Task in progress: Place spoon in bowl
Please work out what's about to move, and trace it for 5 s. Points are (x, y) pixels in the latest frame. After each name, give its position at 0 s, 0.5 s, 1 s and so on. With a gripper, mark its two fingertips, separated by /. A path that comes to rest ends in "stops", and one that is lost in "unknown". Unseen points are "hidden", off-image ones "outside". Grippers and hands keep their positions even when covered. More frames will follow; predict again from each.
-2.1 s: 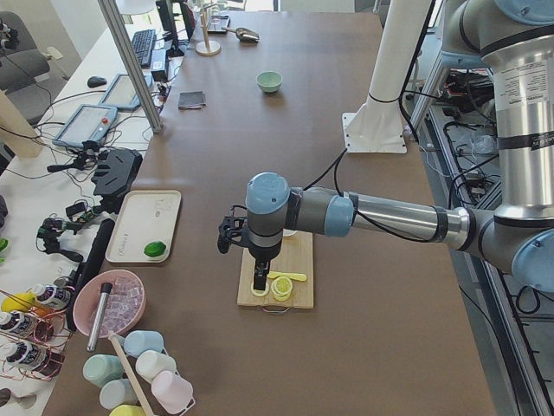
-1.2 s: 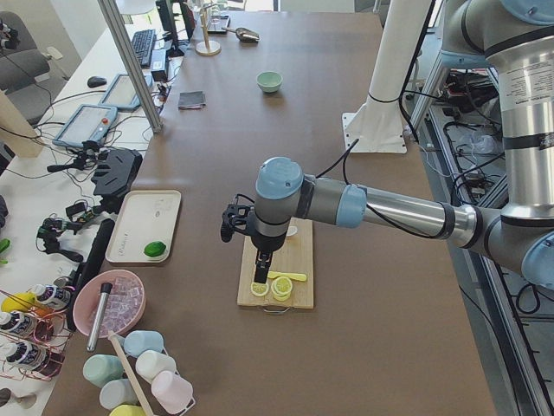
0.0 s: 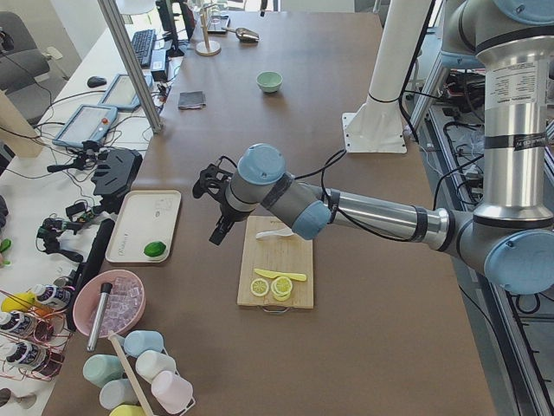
green bowl: (269, 81) (269, 81) (269, 81) (269, 81) (269, 83) (268, 87) (270, 98) (272, 110) (275, 122) stops
robot's left gripper: (216, 238)/(232, 213) (224, 226)/(238, 201) (226, 225)/(239, 200) (227, 226)/(240, 201) (227, 226)/(240, 201) (227, 226)/(240, 201) (228, 226)/(241, 201) (229, 226)/(242, 201) (232, 227)/(243, 201) (258, 235)/(259, 209) (272, 242)/(270, 219)
robot's right gripper: (263, 18)/(262, 12) (259, 46)/(262, 40) (263, 72)/(267, 67) (270, 77)/(273, 71) (273, 78)/(274, 75) (271, 81)/(272, 80) (277, 102)/(277, 101) (278, 117)/(279, 116) (263, 102)/(267, 95) (248, 56)/(249, 48) (252, 19)/(250, 13)

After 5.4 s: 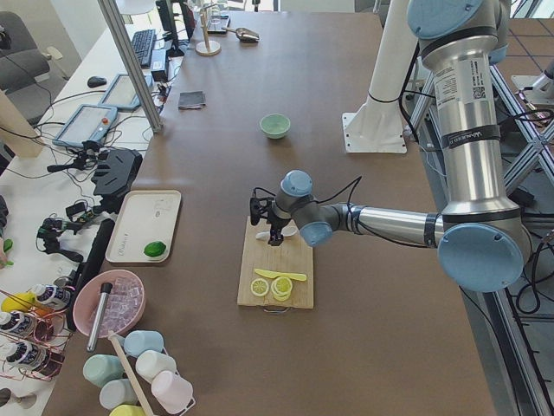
white spoon: (278, 232) (278, 232) (278, 232) (276, 211) (272, 172) (268, 133) (271, 128) stops
robot's left gripper: (270, 243)/(269, 224) (268, 241)/(267, 228) (268, 239)/(268, 232) (264, 227)/(264, 223) (254, 177)/(253, 173) (263, 135)/(262, 132) (270, 126)/(269, 122) (271, 132)/(268, 117) (261, 152)/(262, 134) (233, 207)/(244, 188) (222, 270)/(239, 246)
robot's right gripper: (257, 12)/(255, 6) (258, 12)/(256, 5) (258, 12)/(256, 5) (259, 12)/(257, 5) (260, 12)/(259, 6) (261, 12)/(260, 6) (262, 12)/(260, 5) (262, 12)/(260, 5) (265, 10)/(265, 3) (274, 6)/outside (278, 5)/outside

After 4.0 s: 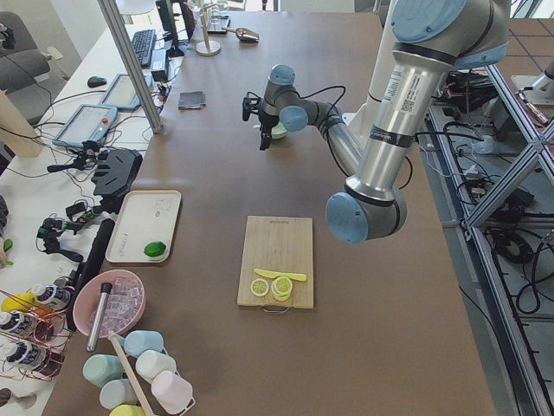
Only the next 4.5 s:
robot's left gripper: (261, 151)/(262, 134) (234, 206)/(245, 186) (222, 269)/(239, 245) (241, 309)/(256, 279) (257, 322)/(265, 289) (263, 308)/(262, 274) (265, 307)/(264, 274) stops
robot's right gripper: (265, 10)/(264, 3) (274, 6)/outside (278, 5)/outside (279, 7)/outside stops

